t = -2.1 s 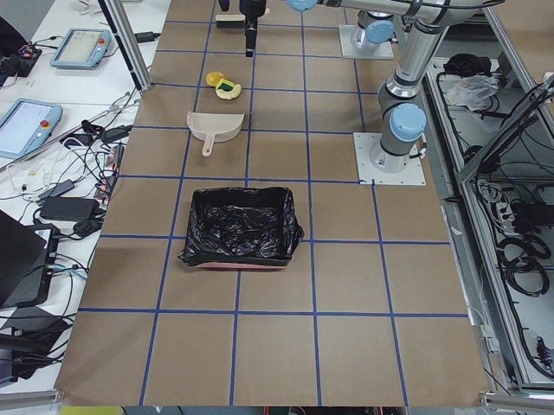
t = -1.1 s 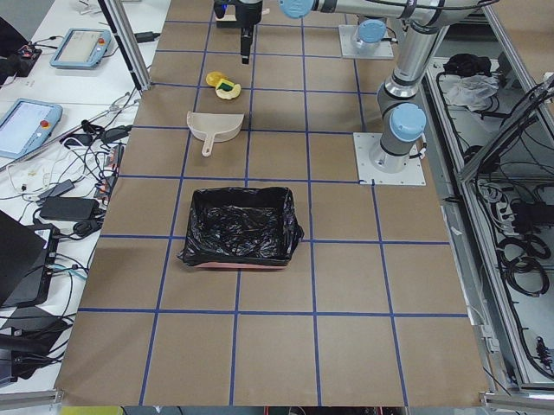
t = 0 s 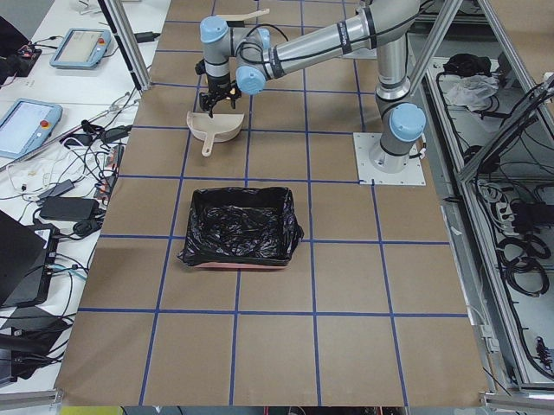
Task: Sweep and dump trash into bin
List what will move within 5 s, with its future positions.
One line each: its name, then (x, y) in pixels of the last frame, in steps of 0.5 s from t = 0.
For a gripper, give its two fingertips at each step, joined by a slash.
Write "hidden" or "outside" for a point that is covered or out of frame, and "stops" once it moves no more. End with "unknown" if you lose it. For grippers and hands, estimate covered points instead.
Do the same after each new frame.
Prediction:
hand brush with black bristles: (237, 18) (237, 18) (237, 18) (237, 18) (237, 18) (237, 18) (236, 18) (233, 15) (231, 19) (230, 25) (232, 37)
robot's left gripper: (213, 116)/(233, 107) (202, 128)/(225, 125) (199, 131)/(222, 133) (201, 139)/(224, 140) (200, 143)/(222, 143) (201, 147)/(218, 147) (203, 146)/(215, 146) (204, 145)/(213, 145) stops
robot's right gripper: (256, 2)/outside (256, 11)/(256, 1) (258, 19)/(258, 10) (257, 23)/(257, 15) (257, 22)/(257, 14) (257, 21)/(257, 17) (257, 21)/(256, 18) (252, 18)/(252, 16) (250, 23)/(250, 20) (251, 35)/(252, 32) (253, 46)/(254, 43)

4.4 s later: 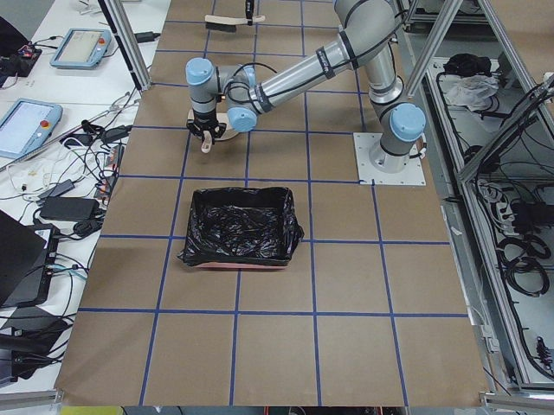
hand brush with black bristles: (230, 22) (232, 35) (233, 48) (234, 58) (234, 66) (234, 73) hidden hidden hidden hidden hidden
robot's right gripper: (251, 33)/(252, 30) (252, 44)/(253, 41) (255, 54)/(256, 51) (255, 64)/(255, 61) (255, 73)/(256, 69) (255, 81)/(256, 78) (255, 88)/(256, 85) (256, 96)/(258, 93) (255, 103)/(257, 100) (254, 109)/(256, 107) (256, 114)/(258, 112)

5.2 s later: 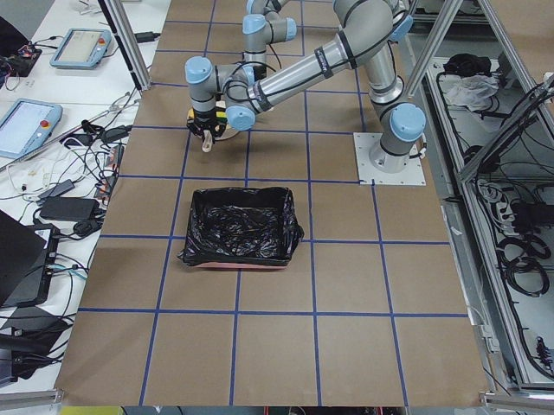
beige dustpan: (215, 125) (215, 125) (215, 125) (214, 122) (212, 115) (211, 108) (219, 125) (227, 140) (231, 151) (246, 187) (261, 220)
hand brush with black bristles: hidden hidden (232, 74) (229, 63) (224, 40) (218, 17) (220, 9) (223, 2) (226, 4) (229, 9) (233, 13)
orange-yellow toy potato: (197, 113) (197, 113) (198, 113) (197, 110) (195, 103) (193, 96) (200, 115) (207, 133) (212, 146) (224, 181) (235, 214)
pale curved bread piece: (222, 118) (222, 118) (222, 118) (222, 116) (222, 111) (222, 106) hidden hidden hidden hidden (277, 214)
robot's left gripper: (206, 142)/(214, 142) (206, 142)/(214, 143) (206, 142)/(215, 142) (206, 141)/(214, 142) (206, 137)/(215, 137) (209, 128)/(218, 127) (218, 132)/(228, 131) (232, 169)/(242, 167) (246, 209)/(257, 207) (255, 245)/(267, 243) (259, 252)/(271, 249)
robot's right gripper: (258, 115)/(261, 113) (257, 108)/(260, 106) (254, 98)/(255, 95) (248, 75)/(249, 71) (243, 40)/(244, 37) (240, 17)/(241, 14) (241, 5)/(241, 2) (245, 5)/(245, 3) (250, 12)/(250, 10) (251, 14)/(252, 12) (252, 16)/(252, 14)

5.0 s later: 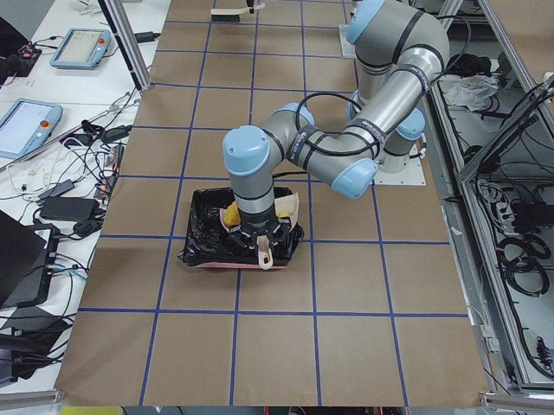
beige dustpan: (261, 220) (264, 221) (267, 222) (260, 206) (242, 176) (224, 145) (219, 135) (218, 133) stops
robot's left gripper: (259, 252)/(271, 249) (256, 247)/(269, 245) (255, 246)/(268, 244) (249, 231)/(261, 230) (214, 184)/(227, 185) (202, 157)/(213, 158) (199, 149)/(208, 149) (200, 148)/(209, 148) stops
robot's right gripper: (252, 16)/(252, 14) (254, 19)/(254, 16) (254, 20)/(255, 17) (255, 20)/(255, 17) (252, 18)/(253, 12) (246, 5)/outside (247, 3)/outside outside outside outside outside

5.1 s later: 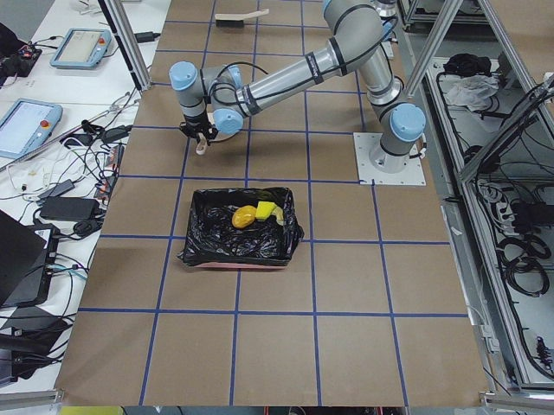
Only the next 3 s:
robot's left gripper: (202, 144)/(210, 144) (203, 145)/(212, 145) (199, 144)/(219, 143) (203, 130)/(224, 126) (215, 98)/(236, 86) (246, 75)/(254, 57) (269, 70)/(267, 53)

